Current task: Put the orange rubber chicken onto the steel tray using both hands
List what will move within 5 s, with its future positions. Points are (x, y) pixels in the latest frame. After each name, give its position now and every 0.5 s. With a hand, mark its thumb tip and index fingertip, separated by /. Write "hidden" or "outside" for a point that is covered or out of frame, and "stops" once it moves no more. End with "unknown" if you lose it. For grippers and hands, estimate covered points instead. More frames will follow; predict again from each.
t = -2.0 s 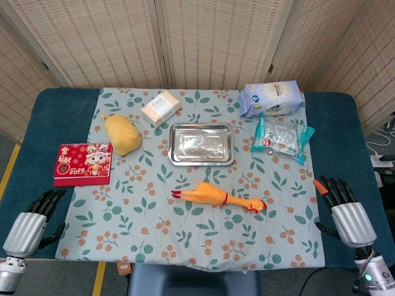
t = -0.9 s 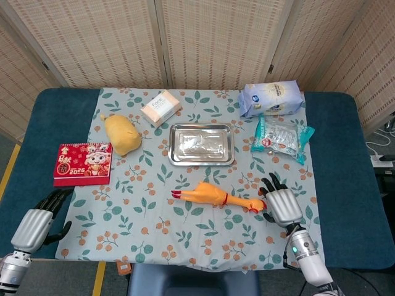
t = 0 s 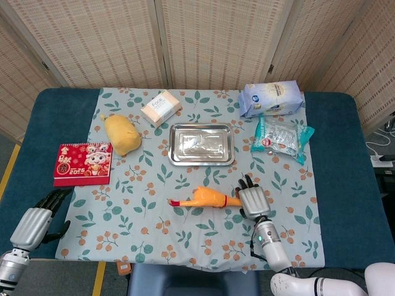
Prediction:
orange rubber chicken: (216, 199) (214, 205) (213, 202) (207, 195) (189, 197) (182, 193) (185, 192) (186, 191) (188, 192) stops
left hand: (69, 221)/(72, 189) (67, 220)/(70, 188) (69, 220)/(72, 189) (98, 220)/(106, 189) (152, 221)/(166, 189) (165, 212)/(177, 180) (173, 205)/(183, 174) (175, 204)/(184, 171) (179, 206)/(188, 173) (182, 202)/(190, 182) (182, 201)/(189, 179)
right hand: (241, 210)/(236, 189) (236, 212)/(232, 193) (236, 209)/(233, 192) (229, 202)/(227, 191) (210, 203)/(209, 192) (204, 201)/(202, 189) stops

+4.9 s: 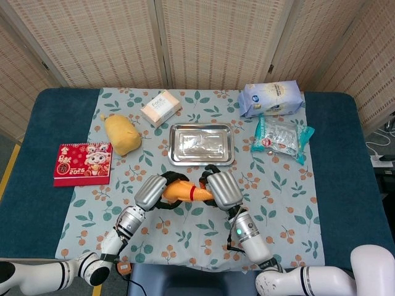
orange rubber chicken: (188, 192) (191, 193) (191, 193) (190, 190) (191, 190) (193, 187) (199, 182) (209, 166) (208, 146) (202, 134) (197, 141)
left hand: (181, 200)/(189, 180) (182, 204)/(190, 174) (181, 202)/(190, 177) (179, 199)/(188, 178) (180, 200)/(187, 170) (176, 197)/(183, 162) (160, 197)/(167, 162) (134, 184)/(134, 149) (133, 186)/(133, 152) (134, 189)/(136, 156) (133, 189)/(135, 156)
right hand: (204, 201)/(202, 188) (207, 201)/(205, 188) (206, 200)/(205, 188) (206, 199)/(204, 187) (207, 199)/(206, 186) (210, 197)/(209, 185) (217, 193)/(217, 181) (228, 178)/(229, 166) (225, 159)/(226, 147) (217, 147)/(218, 133) (211, 150)/(210, 118)

